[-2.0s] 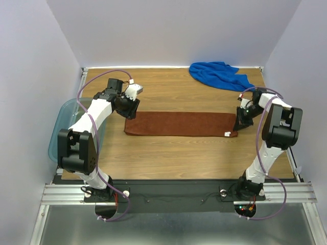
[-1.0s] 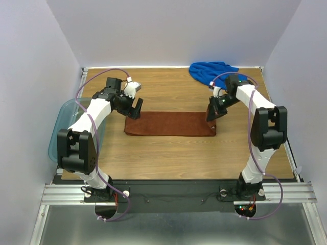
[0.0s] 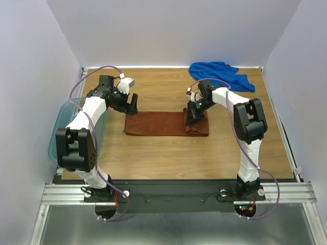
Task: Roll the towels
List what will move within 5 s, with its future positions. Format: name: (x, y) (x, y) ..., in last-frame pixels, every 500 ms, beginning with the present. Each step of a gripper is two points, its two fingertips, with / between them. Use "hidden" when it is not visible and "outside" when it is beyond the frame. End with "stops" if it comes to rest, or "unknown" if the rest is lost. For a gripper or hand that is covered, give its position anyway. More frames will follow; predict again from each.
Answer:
robot's left gripper: (125, 107)/(137, 112) (124, 108)/(137, 113) (128, 110)/(137, 114) (135, 122)/(138, 124) (140, 108)/(144, 109) (147, 104)/(154, 107) (142, 114)/(147, 116) (153, 99)/(158, 101) (147, 90)/(159, 96) (115, 71)/(133, 83) (132, 115)/(141, 132)
robot's right gripper: (186, 126)/(186, 126) (183, 128)/(184, 128) (182, 119)/(185, 119) (199, 123)/(200, 123) (193, 142)/(195, 141) (184, 136)/(187, 135) (192, 143)/(195, 142) (184, 147)/(187, 147) (181, 134)/(189, 131) (194, 128)/(206, 121) (194, 129)/(205, 122)

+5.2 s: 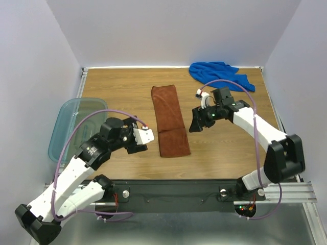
robot's left gripper: (136, 123)/(142, 141) (160, 146)/(159, 160) (170, 150)/(168, 164) (171, 152)/(169, 161) (170, 161)/(169, 164) (170, 155)/(169, 157) (169, 146)/(169, 148) (168, 139)/(168, 141) (167, 136)/(167, 138) (167, 135)/(167, 137) (168, 133)/(168, 135)
robot's right gripper: (189, 130)/(197, 126) (176, 136)/(178, 134) (173, 143)/(175, 142) (172, 146)/(175, 146) (172, 141)/(178, 138) (174, 142)/(177, 140) (174, 142)/(177, 140) (174, 135)/(179, 133) (190, 127)/(194, 123) (189, 130)/(191, 128) (177, 131)/(180, 131)

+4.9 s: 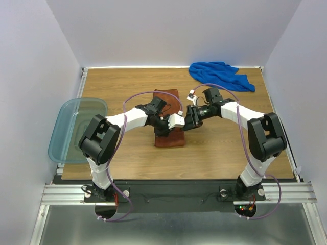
brown towel: (169, 118) (169, 118) (168, 118) (168, 118) (168, 118) (168, 118) (169, 120) (171, 125) (172, 128) (170, 129) (169, 132)
robot's left gripper: (168, 133)/(168, 136) (167, 130)/(167, 135) (160, 126)/(161, 140) (167, 136)/(166, 149) (168, 140)/(167, 146) (172, 142)/(171, 145) (173, 144)/(173, 146) (175, 151)/(174, 152) (174, 154)/(174, 154) (172, 154)/(172, 154) (166, 149)/(166, 151)
robot's right gripper: (179, 130)/(182, 130) (172, 138)/(175, 139) (171, 139)/(173, 140) (171, 139)/(172, 140) (171, 139)/(172, 140) (178, 121)/(186, 123) (202, 107)/(212, 101) (198, 140)/(205, 127) (178, 157)/(180, 143) (174, 155)/(175, 149) (171, 158)/(171, 155)

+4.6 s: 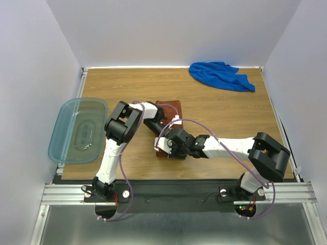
robot's left gripper: (172, 154)/(172, 154) (160, 143)/(161, 146) (129, 109)/(134, 118) (139, 139)/(139, 155) (161, 148)/(157, 163) (163, 152)/(161, 158) (165, 151)/(164, 156) (166, 145)/(165, 149) (165, 145)/(165, 147) (164, 146)/(164, 147) (160, 141)/(161, 144)
robot's right gripper: (174, 154)/(174, 150) (171, 159)/(171, 156) (170, 160)/(171, 158) (168, 159)/(168, 158) (168, 158)/(168, 158) (168, 157)/(169, 157) (170, 141)/(174, 140) (198, 103)/(206, 98) (182, 142)/(187, 127) (172, 153)/(172, 139) (170, 148)/(171, 143)

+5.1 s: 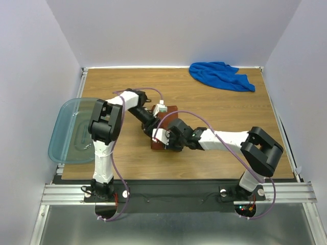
brown towel: (165, 128) (167, 135) (165, 137) (164, 137) (164, 137) (165, 137) (165, 137) (165, 136) (164, 137) stops
robot's left gripper: (156, 136)/(157, 140) (128, 107)/(134, 116) (150, 142)/(148, 160) (164, 148)/(159, 164) (163, 147)/(162, 154) (165, 151)/(164, 157) (166, 147)/(165, 153) (165, 144)/(165, 148) (164, 144)/(165, 146) stops
robot's right gripper: (170, 148)/(171, 144) (170, 154)/(171, 151) (166, 153)/(167, 152) (167, 153)/(168, 153) (168, 153)/(169, 154) (170, 141)/(173, 142) (183, 115)/(190, 116) (195, 116)/(202, 111) (181, 141)/(185, 128) (168, 152)/(169, 137) (169, 145)/(169, 143)

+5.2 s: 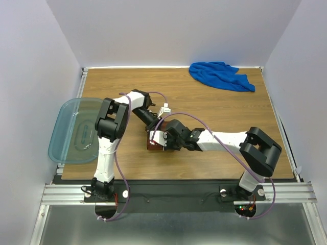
brown towel: (161, 136) (164, 142) (165, 145) (165, 147) (166, 148) (166, 148) (168, 148) (169, 148) (169, 143) stops
robot's left gripper: (160, 140)/(161, 142) (127, 105)/(132, 112) (138, 122)/(142, 138) (149, 144)/(147, 160) (160, 150)/(155, 164) (162, 147)/(159, 159) (164, 150)/(162, 156) (165, 148)/(164, 154) (166, 142)/(166, 146) (165, 141)/(165, 144) (165, 140)/(165, 143)
robot's right gripper: (169, 146)/(169, 144) (172, 153)/(172, 150) (171, 155)/(171, 153) (171, 156)/(172, 156) (172, 156)/(173, 156) (173, 156)/(173, 156) (173, 151)/(175, 150) (181, 125)/(186, 119) (190, 134)/(196, 123) (177, 149)/(181, 135) (174, 149)/(176, 135)

